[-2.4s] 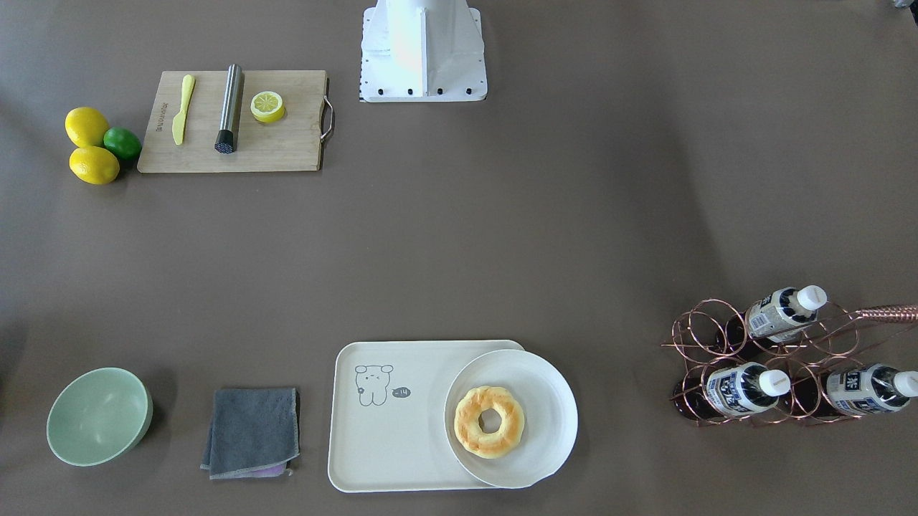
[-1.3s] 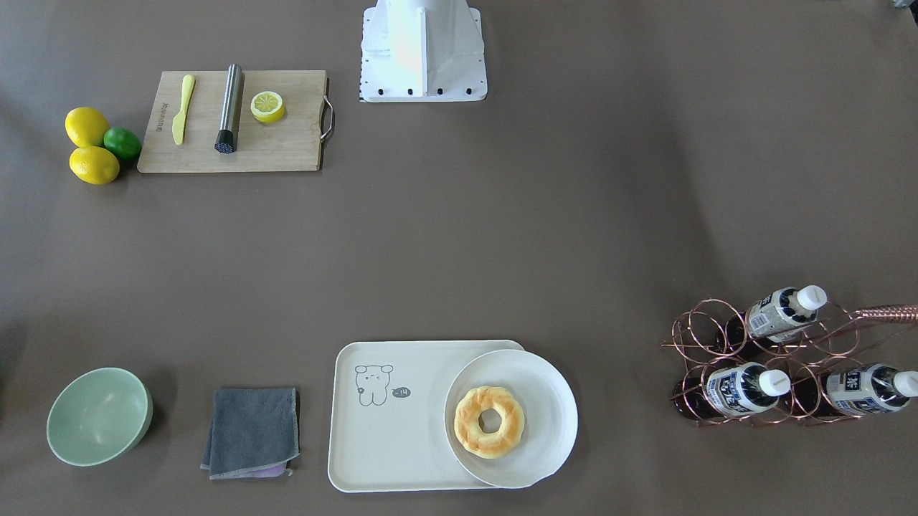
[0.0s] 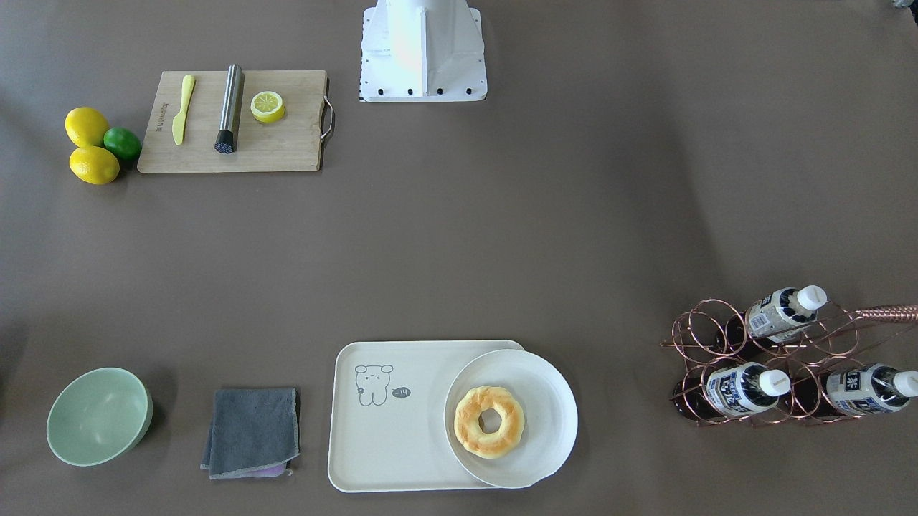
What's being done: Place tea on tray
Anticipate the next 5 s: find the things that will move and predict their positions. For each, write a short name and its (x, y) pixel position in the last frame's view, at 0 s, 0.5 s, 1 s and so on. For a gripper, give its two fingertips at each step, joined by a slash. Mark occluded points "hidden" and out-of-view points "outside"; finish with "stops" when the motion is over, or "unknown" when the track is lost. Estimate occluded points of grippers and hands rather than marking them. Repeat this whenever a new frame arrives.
robot's left gripper: outside outside outside outside outside/(883, 226) (884, 273)/(821, 259) (876, 290)/(812, 281) (851, 295)/(792, 289) (846, 299)/(792, 294) (841, 303)/(786, 298) (836, 308)/(784, 304)

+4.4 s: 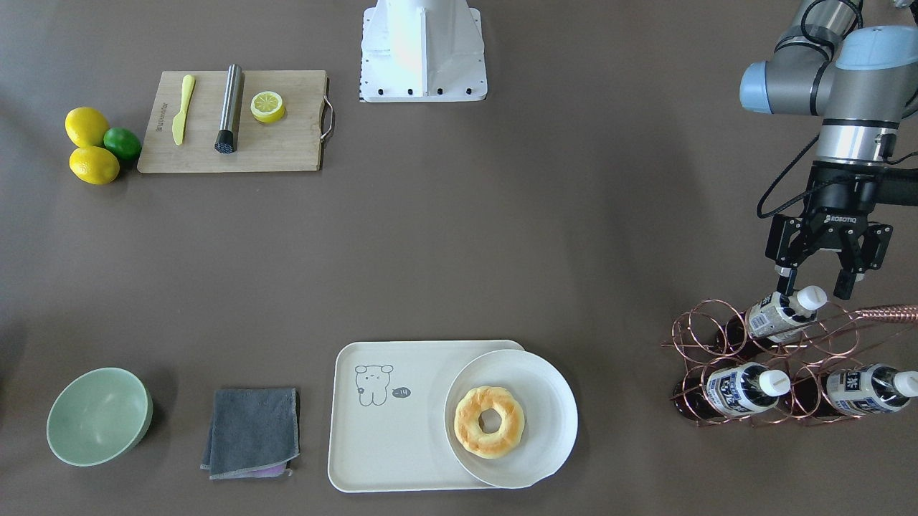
tea bottle with white cap: (770, 317) (770, 317) (781, 312) (796, 304) (812, 297) (701, 272) (588, 246) (516, 229) (476, 218) (436, 208) (436, 209)
tea bottle with white cap: (852, 390) (852, 390) (849, 384) (845, 375) (841, 366) stops
robot's left gripper: (841, 301)/(786, 297) (837, 308)/(783, 303) (819, 310)/(797, 308) (837, 296)/(813, 294) (898, 261)/(871, 257) (872, 226)/(844, 219) (618, 224)/(593, 215) (479, 195)/(458, 187) (438, 182)/(418, 174) stops

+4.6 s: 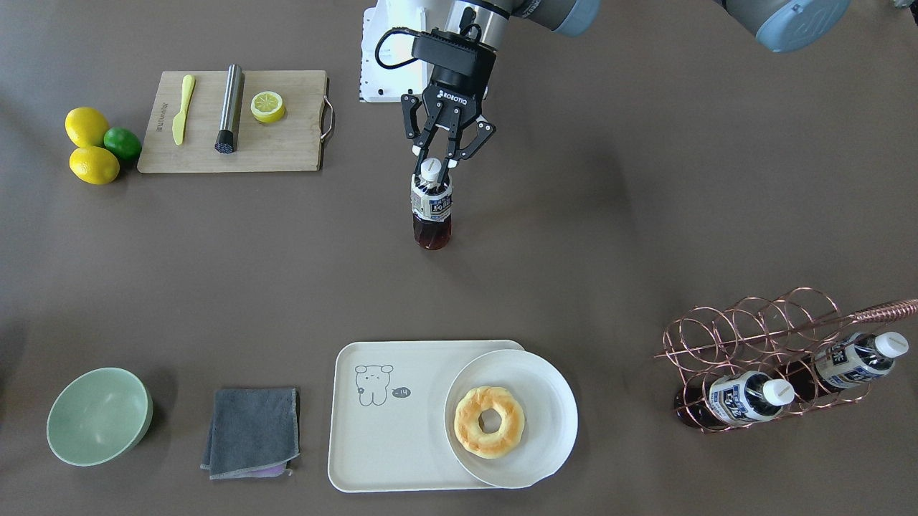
robot's left gripper: (437, 182)/(417, 175) (440, 184)/(417, 175) (459, 177)/(403, 155) (538, 195)/(476, 170) (712, 200)/(654, 179) (907, 193)/(847, 176) outside outside outside stops
robot's right gripper: outside outside outside outside outside outside outside outside outside outside (197, 180)/(138, 219)

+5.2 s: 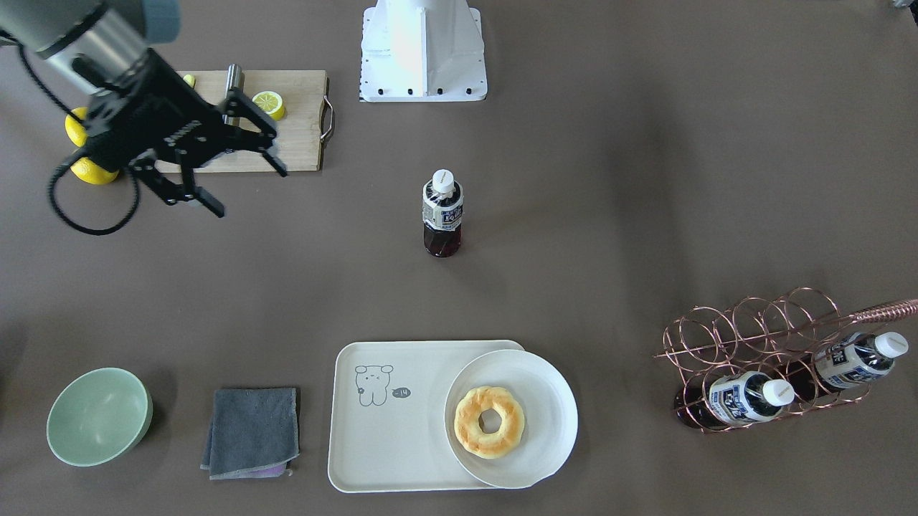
tea bottle with white cap: (443, 215) (443, 215) (443, 215) (443, 215) (444, 214) (444, 214) (435, 237) (420, 273) (405, 310) (391, 355) (376, 397)
robot's right gripper: (319, 174)/(260, 210) (440, 163)/(380, 185) (474, 173)/(415, 186) (471, 186)/(415, 197) (471, 186)/(418, 195) (458, 192)/(436, 196) (458, 200)/(436, 204) (421, 257)/(395, 260) (422, 333)/(395, 336) (400, 384)/(373, 388) (386, 393)/(359, 396)

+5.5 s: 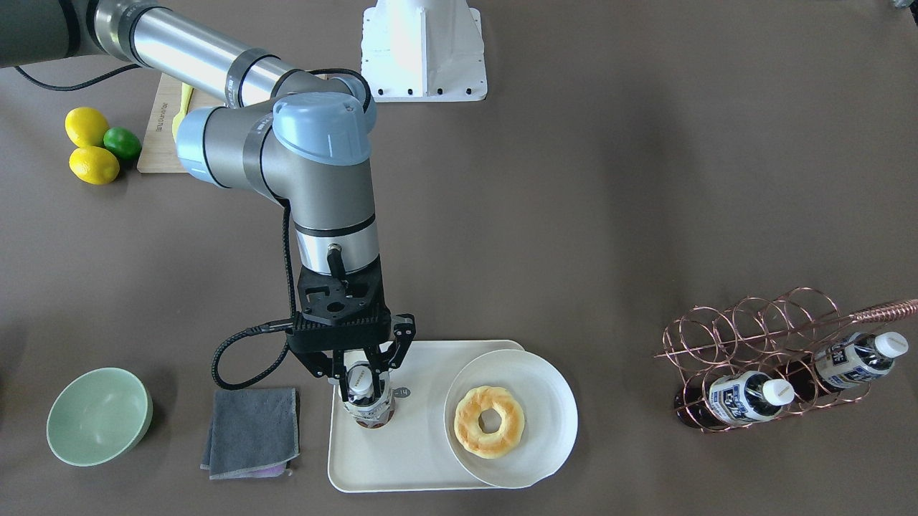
robot's right gripper: (375, 395)/(349, 398) (368, 399)/(340, 403) (378, 396)/(304, 406) (336, 379)/(256, 390) (196, 319)/(127, 319) (72, 272)/(6, 266) outside outside outside outside outside

